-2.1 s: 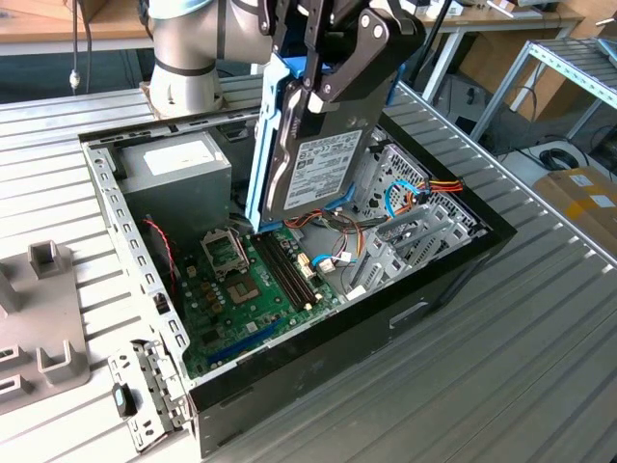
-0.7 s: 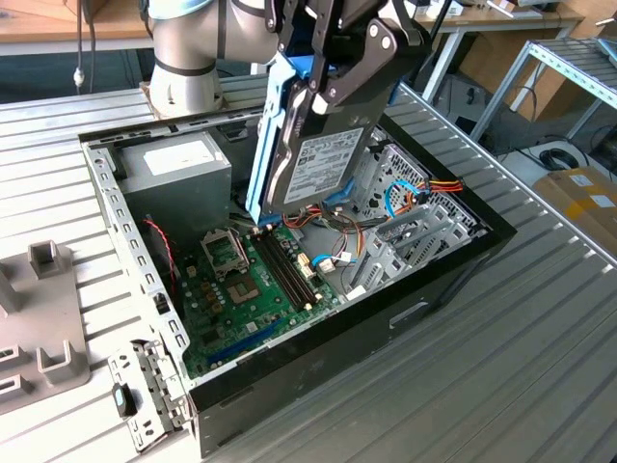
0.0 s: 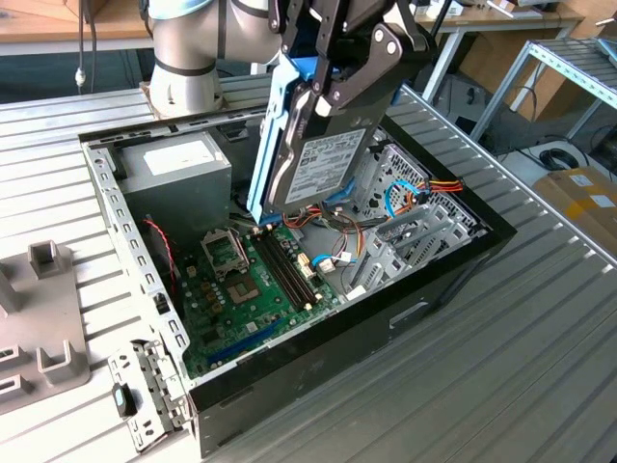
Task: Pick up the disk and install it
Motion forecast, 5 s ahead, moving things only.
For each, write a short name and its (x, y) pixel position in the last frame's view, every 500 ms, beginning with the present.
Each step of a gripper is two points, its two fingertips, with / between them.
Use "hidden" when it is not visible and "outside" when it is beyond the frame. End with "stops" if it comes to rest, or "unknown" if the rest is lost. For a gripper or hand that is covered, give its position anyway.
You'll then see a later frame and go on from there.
hard disk in blue caddy: (323, 133) (324, 134) (326, 136) (327, 137) (329, 138) (331, 139) (333, 140) (335, 141) (336, 142) stops
gripper: (295, 111)/(313, 135) (296, 112)/(315, 136) (298, 114)/(317, 138) (299, 115)/(318, 139) (301, 116)/(320, 141) (302, 117)/(321, 142) (304, 118)/(323, 143) (306, 119)/(325, 143) stops

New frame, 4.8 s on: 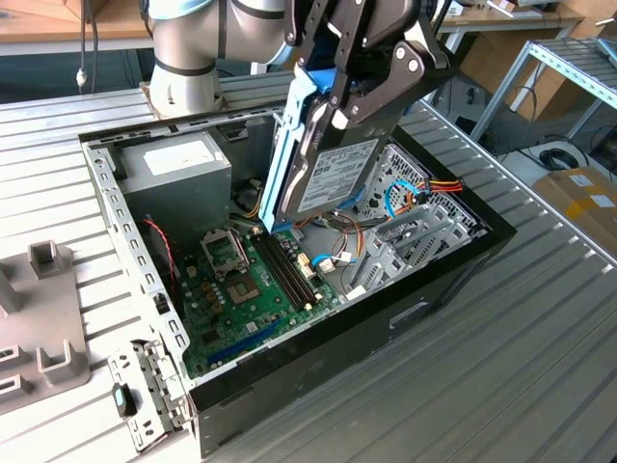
hard disk in blue caddy: (338, 144) (339, 144) (340, 145) (342, 146) (343, 146) (344, 147) (346, 147) (347, 148) (348, 149) stops
gripper: (309, 121)/(328, 146) (310, 122)/(329, 147) (312, 123)/(331, 147) (313, 124)/(332, 148) (314, 125)/(333, 149) (315, 125)/(335, 150) (317, 126)/(336, 151) (318, 127)/(338, 151) (320, 127)/(339, 152) stops

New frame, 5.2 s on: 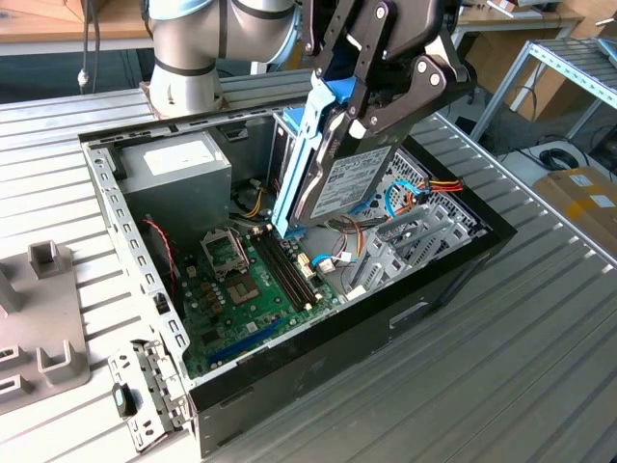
hard disk in blue caddy: (353, 150) (354, 151) (355, 152) (357, 152) (358, 153) (359, 153) (361, 153) (361, 154) (363, 154) stops
gripper: (324, 129)/(344, 153) (326, 130)/(345, 154) (327, 130)/(346, 154) (328, 131)/(348, 155) (329, 131)/(349, 156) (331, 132)/(350, 156) (332, 132)/(351, 157) (333, 133)/(352, 157) stops

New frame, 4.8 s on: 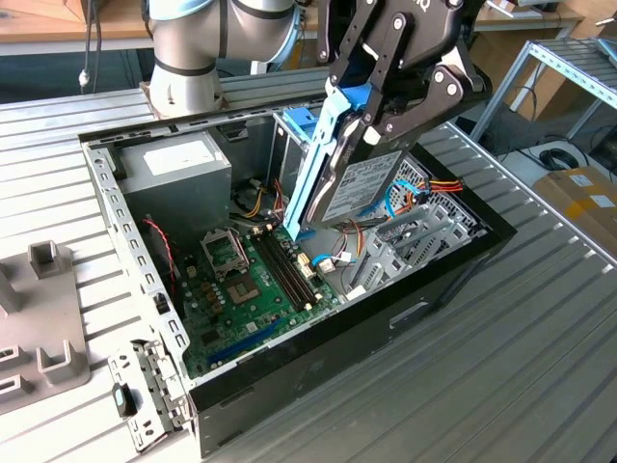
hard disk in blue caddy: (365, 155) (367, 155) (368, 156) (370, 156) (371, 157) (373, 157) (375, 157) (376, 158) stops
gripper: (337, 134)/(357, 158) (339, 134)/(358, 158) (340, 135)/(359, 159) (342, 135)/(362, 159) (344, 135)/(363, 159) (346, 136)/(365, 159) (347, 136)/(367, 160) stops

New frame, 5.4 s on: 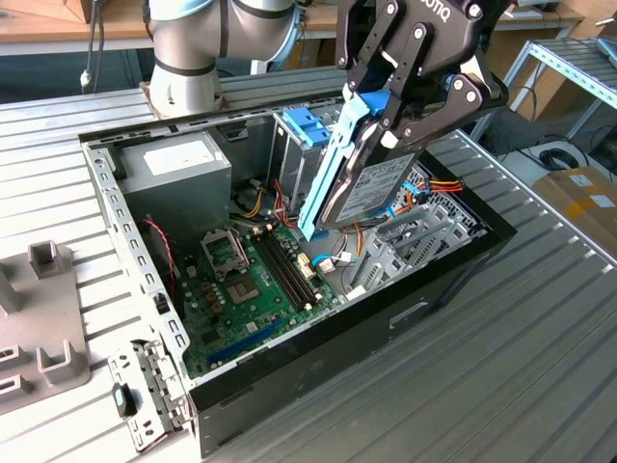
hard disk in blue caddy: (381, 158) (382, 158) (383, 159) (384, 159) (384, 159) (386, 159) (387, 160) (389, 160) (390, 160) stops
gripper: (353, 137)/(372, 160) (354, 137)/(373, 161) (355, 138)/(375, 161) (357, 138)/(376, 161) (358, 138)/(377, 162) (360, 138)/(379, 162) (362, 138)/(381, 162) (363, 139)/(382, 162) stops

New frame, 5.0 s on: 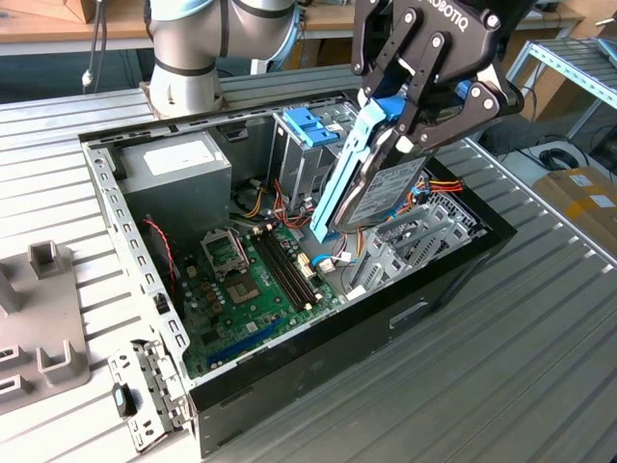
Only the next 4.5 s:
hard disk in blue caddy: (393, 162) (395, 162) (396, 163) (397, 164) (400, 166) (404, 170) (410, 175) (411, 176) stops
gripper: (367, 141)/(386, 164) (368, 141)/(387, 164) (369, 142)/(388, 165) (370, 143)/(390, 166) (371, 144)/(391, 167) (378, 150)/(398, 173) (382, 153)/(402, 177) (383, 153)/(403, 177) (383, 154)/(403, 178) (386, 157)/(406, 181)

